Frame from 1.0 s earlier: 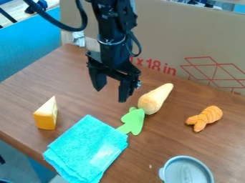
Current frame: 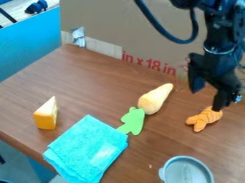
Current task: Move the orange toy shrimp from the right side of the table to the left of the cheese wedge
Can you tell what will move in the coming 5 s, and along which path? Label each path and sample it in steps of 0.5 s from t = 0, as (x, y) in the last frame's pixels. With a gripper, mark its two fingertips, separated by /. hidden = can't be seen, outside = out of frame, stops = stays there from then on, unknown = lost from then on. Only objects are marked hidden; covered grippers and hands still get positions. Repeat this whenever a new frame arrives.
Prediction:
orange toy shrimp: (205, 118) (205, 116) (206, 116) (204, 115) (183, 95) (105, 94) (45, 86) (10, 89) (6, 109) (11, 113) (13, 114)
black robot gripper: (194, 92)/(216, 110) (193, 101)/(213, 119) (198, 110)/(214, 125) (204, 112)/(216, 125) (184, 90)/(199, 104) (106, 88)/(121, 100) (46, 79)/(61, 88) (10, 84)/(26, 91) (7, 103)/(21, 110) (6, 110)/(28, 115) (0, 85)/(12, 93)

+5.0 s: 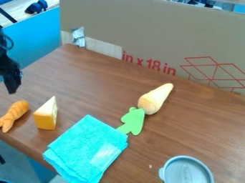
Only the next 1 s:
black robot gripper: (0, 85)/(12, 93) (46, 69)/(67, 78) (94, 68)/(115, 80)

